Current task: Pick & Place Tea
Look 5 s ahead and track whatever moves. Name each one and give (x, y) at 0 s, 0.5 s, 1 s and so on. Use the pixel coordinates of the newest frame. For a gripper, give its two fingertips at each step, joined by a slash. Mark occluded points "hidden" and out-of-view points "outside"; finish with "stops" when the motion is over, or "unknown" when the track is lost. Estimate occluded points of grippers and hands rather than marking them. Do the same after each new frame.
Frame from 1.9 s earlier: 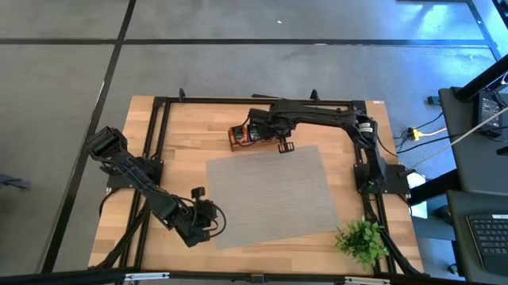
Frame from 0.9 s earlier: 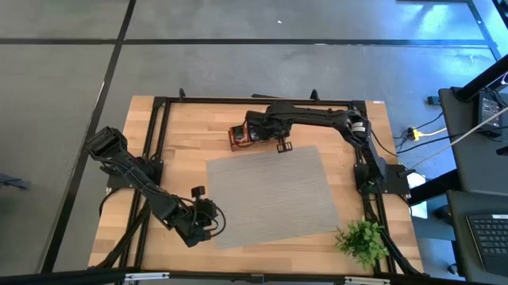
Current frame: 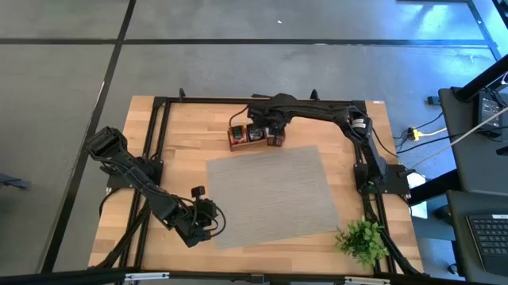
robot's left gripper: (217, 208)/(218, 214) (216, 212)/(216, 218) (216, 211)/(217, 217) (217, 209)/(218, 215) (217, 209)/(218, 215) (219, 206)/(221, 212) (226, 203)/(228, 209) (222, 199)/(225, 204) (220, 195)/(222, 200) (222, 192)/(224, 197) (223, 177)/(224, 184)
robot's right gripper: (278, 129)/(279, 124) (272, 137)/(272, 131) (275, 142)/(275, 137) (272, 139)/(272, 134) (275, 149)/(275, 144) (272, 149)/(272, 143) (291, 184)/(291, 178) (296, 197)/(297, 192) (296, 202)/(297, 196) (291, 200)/(291, 195) (298, 190)/(298, 184)

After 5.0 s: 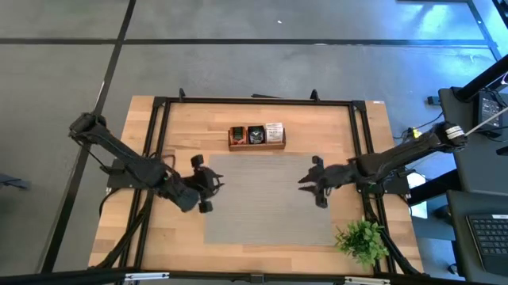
robot's left gripper: (223, 177)/(224, 184) (214, 168)/(214, 174) (201, 163)/(201, 169) (200, 158)/(200, 164) (200, 150)/(201, 155) stops
robot's right gripper: (298, 190)/(298, 184) (310, 179)/(308, 173) (312, 174)/(311, 168) (313, 170)/(313, 164) (315, 152)/(316, 147) stops

